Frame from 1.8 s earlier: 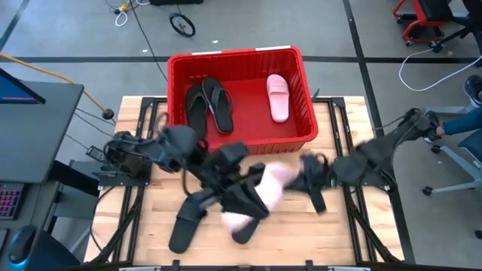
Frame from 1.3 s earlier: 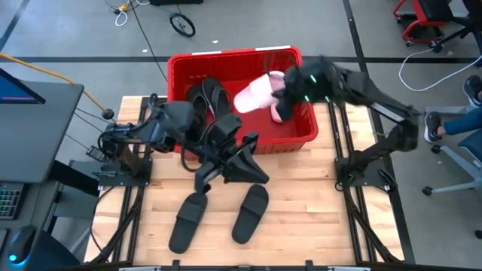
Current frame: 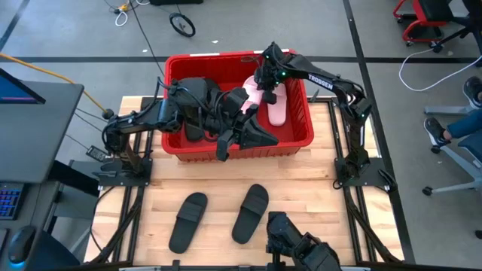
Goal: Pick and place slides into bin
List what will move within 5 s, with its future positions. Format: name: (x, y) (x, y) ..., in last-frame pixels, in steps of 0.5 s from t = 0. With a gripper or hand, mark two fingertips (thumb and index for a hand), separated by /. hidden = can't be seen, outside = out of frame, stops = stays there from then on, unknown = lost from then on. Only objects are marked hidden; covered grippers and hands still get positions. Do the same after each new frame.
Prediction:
pink slide: (251, 96) (250, 104) stops
robot's left gripper: (278, 141)/(277, 142) (278, 141)/(278, 142) (274, 139)/(274, 139) (223, 110)/(224, 110) (212, 101)/(220, 106) (210, 95)/(221, 102) (208, 95)/(213, 98) (221, 98)/(221, 98) (213, 95)/(213, 95) (209, 94)/(216, 101) (212, 98)/(218, 106)
robot's right gripper: (258, 89)/(258, 89) (259, 85)/(260, 79) (264, 99)/(265, 95) (281, 157)/(278, 151) (284, 175)/(282, 168) (285, 167)/(284, 159) (286, 167)/(285, 159) (286, 167)/(285, 159) (286, 167)/(285, 159) (286, 168)/(285, 160) (274, 171)/(274, 165)

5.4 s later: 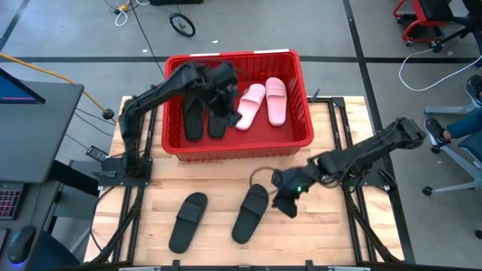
black slide: (188, 222) (188, 222) (188, 222) (188, 222) (188, 222) (195, 223) (211, 220) (222, 154) (215, 134) stops
robot's left gripper: (229, 119)/(235, 124) (225, 200)/(229, 206) (217, 241)/(222, 242) (196, 243)/(206, 244) (193, 223)/(200, 223) (201, 221)/(202, 221) (218, 226)/(218, 226) (228, 137)/(228, 137) (215, 119)/(215, 119) (213, 139)/(213, 139) (209, 132)/(209, 140)
robot's right gripper: (272, 206)/(273, 201) (278, 210)/(280, 206) (274, 213)/(275, 209) (280, 222)/(280, 217) (280, 222)/(280, 217) (279, 220)/(279, 215) (271, 207)/(272, 203) (263, 202)/(264, 198) (275, 158)/(274, 154) (293, 121)/(292, 118) (285, 117)/(284, 114)

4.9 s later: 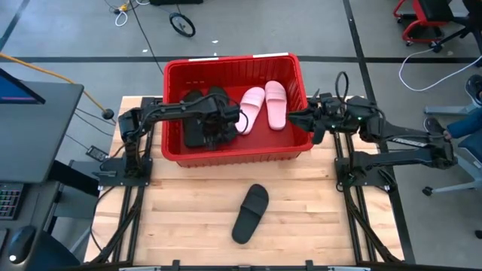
black slide: (250, 214) (250, 214) (249, 215) (247, 215) (248, 208) (256, 170) (264, 133) (260, 129) (258, 134) stops
robot's left gripper: (208, 134)/(209, 140) (228, 111)/(228, 121) (240, 85)/(243, 94) (243, 96)/(246, 103) (246, 109)/(248, 114) (246, 109)/(248, 113) (255, 97)/(256, 99) (250, 81)/(251, 83) (245, 85)/(246, 87) (240, 94)/(241, 95) (185, 98)/(186, 100)
robot's right gripper: (286, 117)/(286, 114) (273, 142)/(273, 141) (262, 197)/(264, 194) (261, 208)/(263, 201) (259, 216)/(260, 211) (258, 200)/(258, 200) (272, 125)/(272, 125) (265, 135)/(265, 135) (268, 141)/(272, 140) (274, 106)/(274, 104) (308, 145)/(306, 139)

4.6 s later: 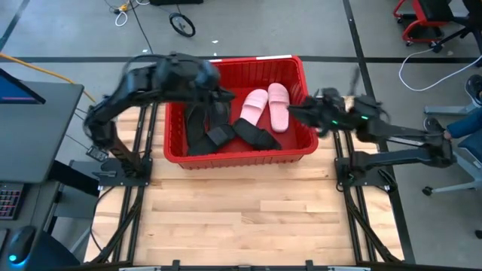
robot's left gripper: (236, 96)/(237, 97) (171, 98)/(172, 100) (148, 104)/(149, 106) (163, 122)/(164, 124) (167, 130)/(167, 131) (181, 156)/(180, 157) (182, 177)/(181, 180) stops
robot's right gripper: (286, 108)/(284, 105) (308, 142)/(306, 136) (310, 162)/(306, 156) (316, 167)/(312, 160) (312, 163)/(309, 157) (310, 164)/(307, 158) (308, 169)/(305, 162) (309, 180)/(305, 174) (331, 203)/(324, 198) (319, 205)/(313, 199) (313, 204)/(309, 198)

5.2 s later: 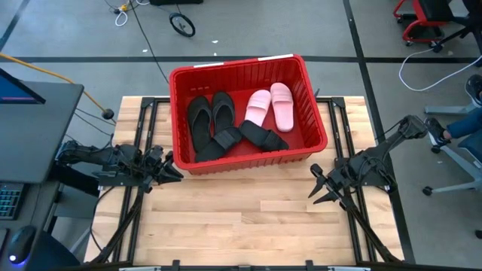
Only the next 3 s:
human hand: outside outside outside (7, 244)/(27, 250) (18, 232)/(34, 240) (21, 234)/(36, 244) (21, 234)/(36, 244)

